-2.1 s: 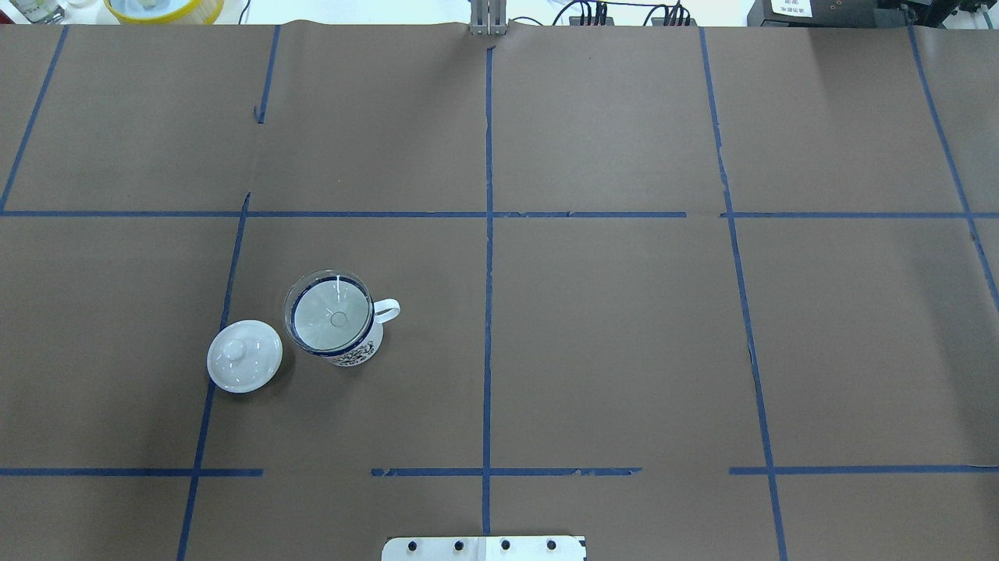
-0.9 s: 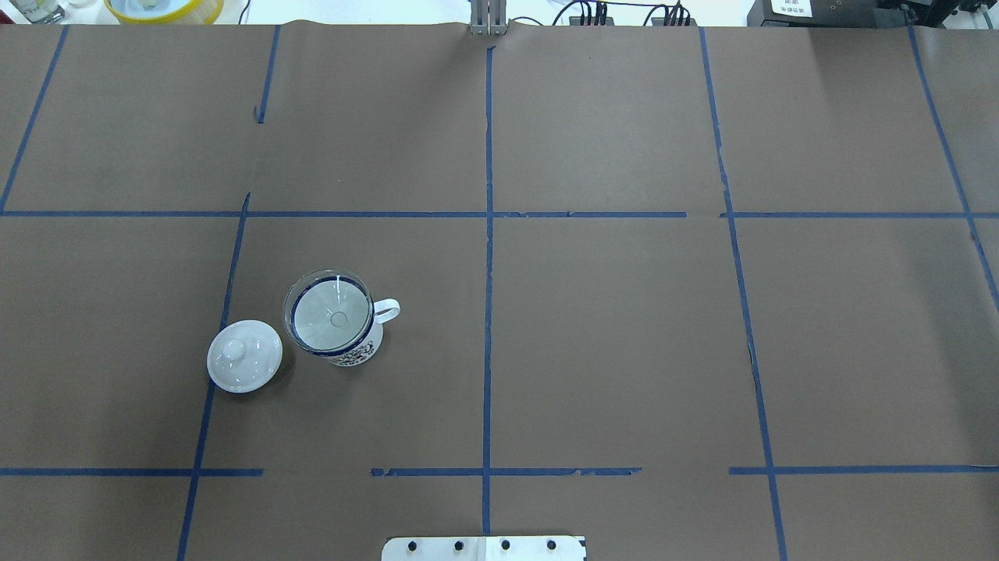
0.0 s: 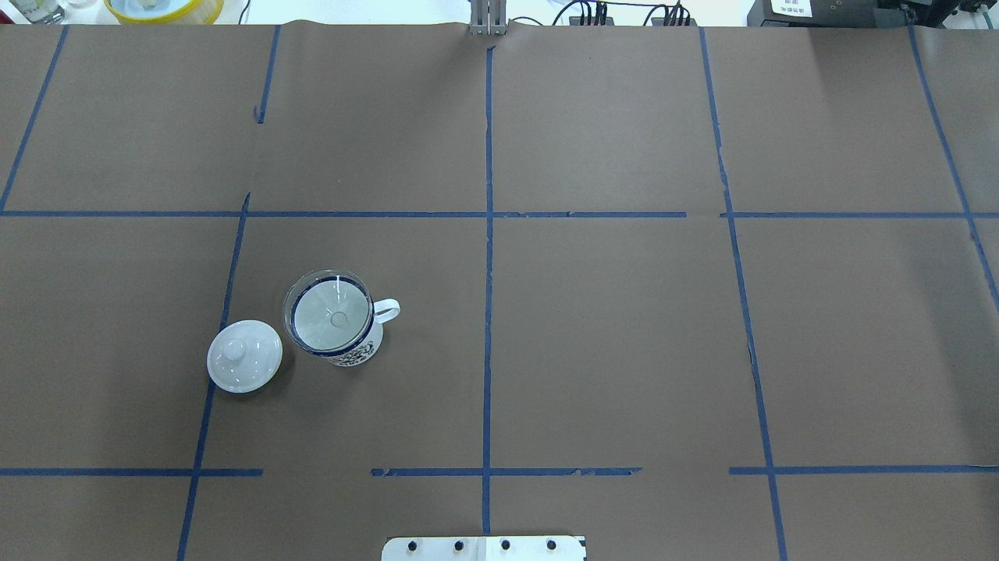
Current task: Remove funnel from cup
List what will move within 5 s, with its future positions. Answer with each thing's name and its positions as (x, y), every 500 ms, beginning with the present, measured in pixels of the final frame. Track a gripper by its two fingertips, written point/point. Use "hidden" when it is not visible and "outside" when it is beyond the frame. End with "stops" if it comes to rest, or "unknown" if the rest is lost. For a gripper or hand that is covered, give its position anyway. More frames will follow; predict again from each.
clear glass funnel: (329, 313) (329, 313) (329, 313) (329, 313) (329, 313) (329, 313) (329, 313) (329, 313) (321, 308) (296, 281) (275, 176)
robot's left gripper: outside outside outside outside (127, 182)/(193, 170) (300, 274)/(367, 257) (344, 321)/(399, 308) (363, 314)/(378, 310) (363, 302)/(366, 302) (343, 265)/(346, 265) (318, 152)/(321, 150)

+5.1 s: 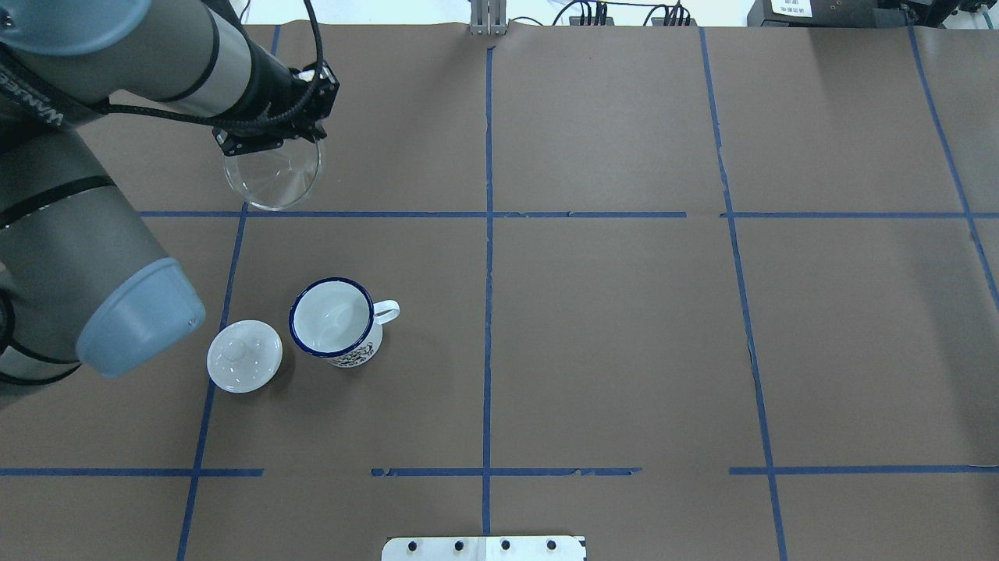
clear glass funnel: (273, 165) (293, 88) (291, 83) (307, 115) stops
robot's left gripper: (317, 138)/(319, 136) (310, 40)/(310, 37) (291, 40)/(292, 37) (309, 83)/(309, 80) (311, 94)/(318, 72) (296, 102)/(328, 57) (228, 140)/(286, 108) (119, 213)/(197, 200) (161, 281)/(231, 285) (194, 311)/(254, 318) (199, 341)/(257, 350)

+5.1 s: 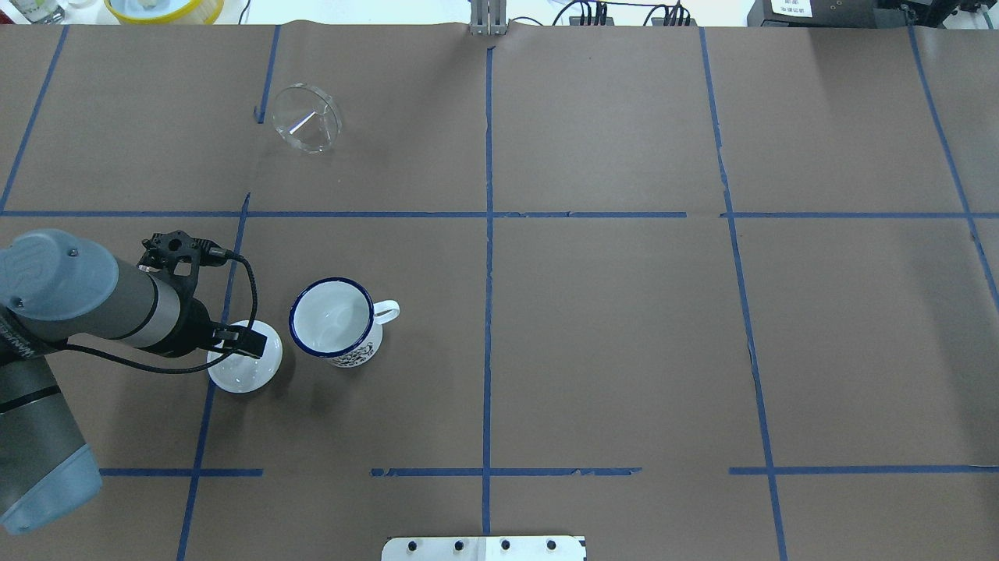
white lid with knob: (243, 355) (243, 355) (243, 355) (242, 355) (238, 354) (223, 351) (186, 338) (289, 293) (330, 285) (332, 301) (331, 314)
robot's left gripper: (199, 342)/(257, 351) (200, 345)/(258, 353) (204, 347)/(262, 354) (212, 347)/(264, 353) (231, 349)/(253, 352) (199, 345)/(222, 348) (158, 332)/(184, 333) (272, 283)/(298, 282) (311, 276)/(337, 274) (313, 289)/(338, 287) (315, 303)/(340, 301)

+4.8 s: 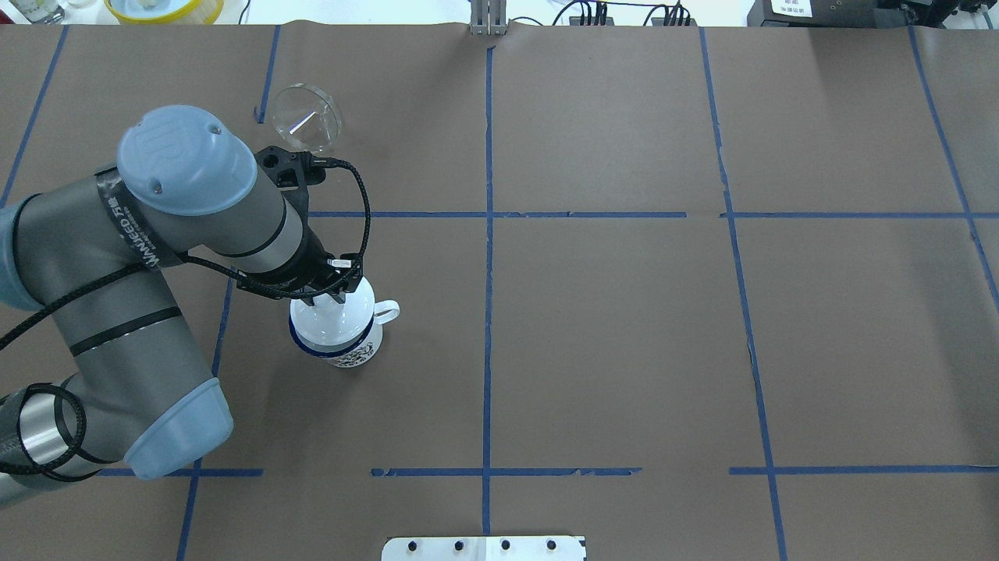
robot's left gripper: (314, 298)/(339, 296) (310, 306)/(335, 304) (308, 308)/(333, 307) (309, 309)/(334, 308) (296, 309)/(346, 306) (262, 286)/(331, 288) (102, 205)/(173, 217) outside outside outside outside

